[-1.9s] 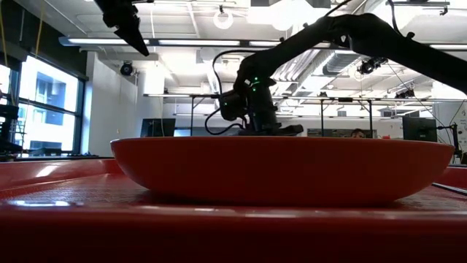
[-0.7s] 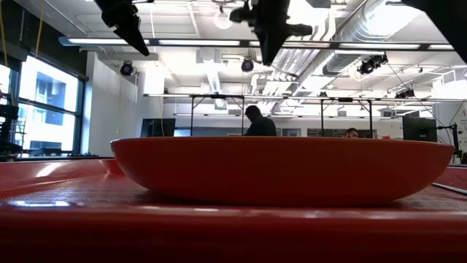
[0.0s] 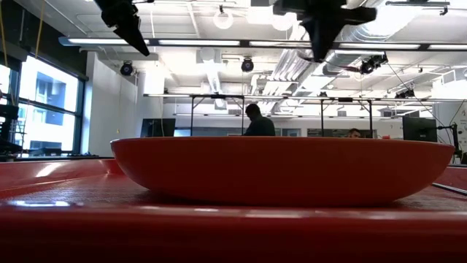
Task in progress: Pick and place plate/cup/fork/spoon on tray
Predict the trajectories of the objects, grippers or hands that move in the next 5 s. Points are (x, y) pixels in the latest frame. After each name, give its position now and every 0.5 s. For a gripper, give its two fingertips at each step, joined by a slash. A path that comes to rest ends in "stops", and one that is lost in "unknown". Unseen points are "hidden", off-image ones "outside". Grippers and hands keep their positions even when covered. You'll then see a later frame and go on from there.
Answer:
red-handled fork: (332, 65) (386, 75) (427, 80) (449, 108) (462, 136) (465, 150) (466, 171) (466, 179) (465, 180) stops
robot's right gripper: (318, 62)/(318, 62) (368, 79)/(368, 79) (401, 86)/(401, 86) (437, 111)/(437, 111) (465, 147)/(465, 147) outside outside outside outside outside (463, 162)/outside

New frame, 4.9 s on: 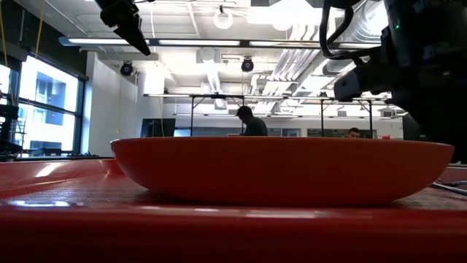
red plate: (282, 170) (282, 170) (282, 170) (282, 170) (282, 170) (282, 170) (282, 170) (290, 170) (298, 170) (302, 171) (306, 171)
robot's left gripper: (149, 55)/(149, 55) (148, 56)/(147, 56) (136, 45)/(135, 43) (127, 41)/(127, 36) stops
robot's right gripper: (458, 163)/(465, 161) (446, 152)/(454, 152) (369, 75)/(375, 76) (324, 68)/(328, 69) (311, 38)/(317, 47) (355, 65)/(372, 70) (401, 116)/(423, 116) (418, 155)/(441, 154) (449, 165)/outside (457, 168)/outside outside

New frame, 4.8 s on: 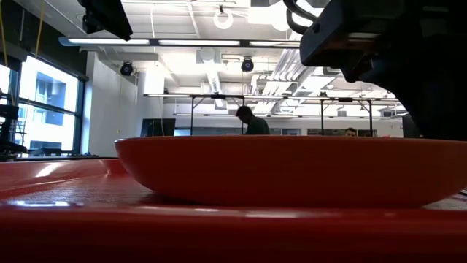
translucent blue cup: hidden hidden hidden hidden hidden hidden hidden hidden (0, 106) (42, 90) (94, 69)
robot's left gripper: (129, 41)/(131, 37) (129, 41)/(131, 37) (129, 41)/(131, 37) (116, 44)/(117, 39) (78, 53)/(78, 49) (52, 44)/(44, 32) (14, 63)/outside outside outside outside (75, 41)/(75, 41)
robot's right gripper: (465, 168)/outside outside (459, 126)/outside (356, 57)/(374, 63) (351, 41)/(362, 45) (354, 44)/(364, 47) (364, 49)/(371, 51) (358, 55)/(364, 55) (355, 56)/(361, 56) (353, 56)/(358, 57) (349, 57)/(355, 57)

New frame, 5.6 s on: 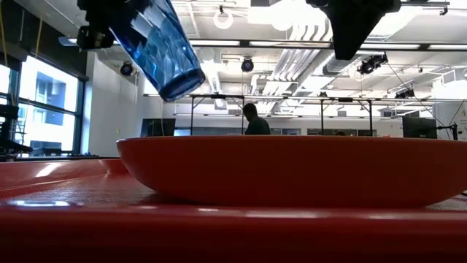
translucent blue cup: (157, 45) (145, 70) (127, 110) (131, 126) stops
robot's left gripper: (138, 49)/(138, 49) (138, 59)/(139, 59) (122, 95)/(122, 95) (125, 105)/(125, 104) (125, 104)/(126, 104) (124, 104)/(126, 102) (124, 104)/(127, 100) (136, 77)/(139, 70) (149, 29)/(151, 19) (133, 12)/(133, 2) (110, 21)/(104, 8)
robot's right gripper: (341, 59)/(348, 60) (339, 59)/(345, 60) (338, 59)/(344, 60) (337, 59)/(344, 60) (337, 60)/(344, 60) (337, 60)/(344, 60) (337, 60)/(344, 60) (337, 60)/(343, 60) (337, 59)/(343, 60) (332, 57)/(339, 59) (329, 58)/(336, 59)

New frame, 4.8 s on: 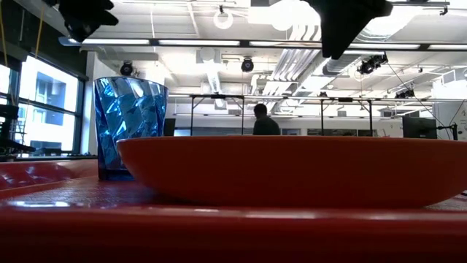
robot's left gripper: (118, 23)/(114, 11) (98, 25)/(89, 14) (83, 34)/(68, 20) (73, 36)/(54, 21) stops
robot's right gripper: (328, 58)/(334, 59) (323, 57)/(330, 59) (307, 49)/(316, 53) outside outside outside (382, 17)/(374, 26) (385, 38)/(376, 46) (384, 56)/(377, 63) stops

